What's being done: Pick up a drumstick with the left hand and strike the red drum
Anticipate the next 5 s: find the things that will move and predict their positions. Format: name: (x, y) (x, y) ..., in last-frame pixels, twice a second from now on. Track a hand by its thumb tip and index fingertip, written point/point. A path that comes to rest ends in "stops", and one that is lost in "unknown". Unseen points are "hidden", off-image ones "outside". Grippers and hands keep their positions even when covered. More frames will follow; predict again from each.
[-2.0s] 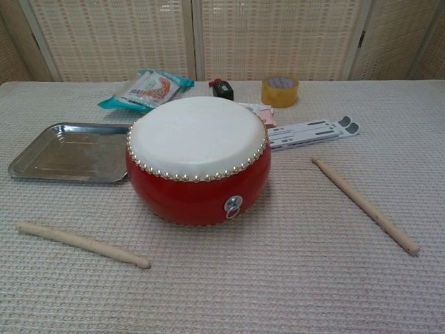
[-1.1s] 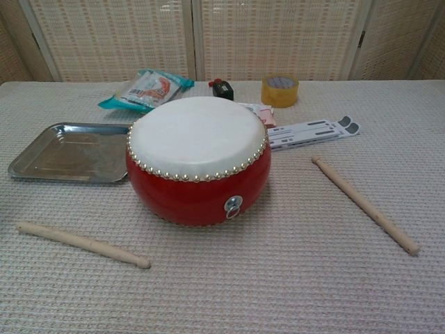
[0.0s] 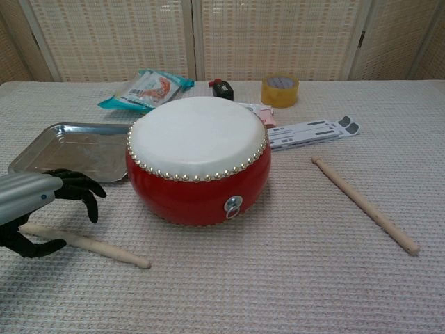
wooden drumstick: (82, 243) (82, 243) (82, 243) (81, 243) (88, 235) (78, 207) (44, 166) (21, 160) (20, 164) (21, 164) (37, 159)
left robot hand: (65, 243)/(95, 222) (81, 256)/(104, 239) (89, 255)/(110, 242) (90, 254)/(107, 245) (90, 246)/(105, 241) (77, 214)/(91, 204) (40, 154)/(67, 155) (15, 135)/(48, 146) (17, 141)/(44, 146) (35, 147)/(36, 134) (65, 148)/(58, 134)

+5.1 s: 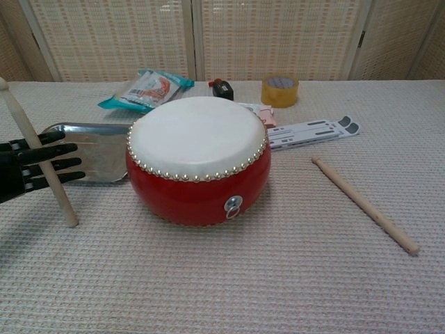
wooden drumstick: (41, 157) (57, 158) (53, 173) (57, 177) (59, 179) (50, 181) (38, 189) (34, 199) (32, 199) (37, 200) (29, 191)
left robot hand: (71, 148)/(64, 134) (78, 161)/(73, 147) (75, 168)/(68, 154) (70, 184)/(74, 165) (67, 201)/(72, 175) (66, 209)/(55, 189) (70, 216)/(42, 202) (68, 224)/(30, 211) (67, 249)/(24, 231) (70, 254)/(19, 234) (64, 230)/(10, 225)

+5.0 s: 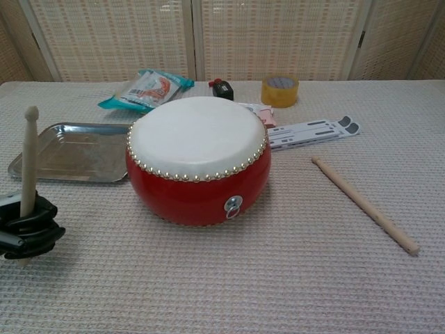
wooden drumstick: (29, 191) (15, 138) (53, 93) (120, 81) (131, 87) (127, 95) (131, 87) (132, 91) (131, 86) (130, 92) (129, 85)
left robot hand: (64, 230)/(10, 225) (49, 161)/(12, 151) (74, 113)/(50, 106) (121, 99)/(104, 93) (131, 104)/(115, 98) (127, 110)/(112, 104) (133, 103)/(116, 97) (133, 106)/(117, 101) (132, 103)/(116, 97) (130, 108)/(114, 102) (138, 106)/(118, 98)

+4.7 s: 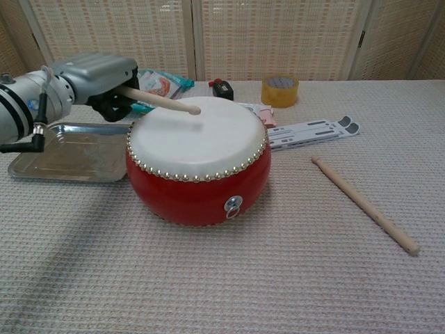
wooden drumstick: (129, 93) (129, 79) (127, 95) (125, 81) (125, 82) (124, 91) (110, 90) (84, 82) (83, 109) (89, 123) (100, 140)
left robot hand: (130, 109)/(114, 103) (143, 104)/(121, 95) (133, 113)/(115, 107) (136, 103)/(115, 95) (134, 103)/(114, 96) (129, 109)/(112, 103) (117, 108)/(100, 102) (93, 101)/(75, 94) (89, 124)/(75, 118) (92, 136)/(89, 122) (88, 141)/(104, 105)

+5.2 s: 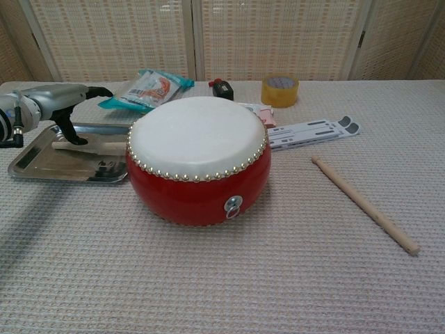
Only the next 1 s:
left robot hand: (87, 142)/(111, 95) (30, 97)/(40, 52) outside

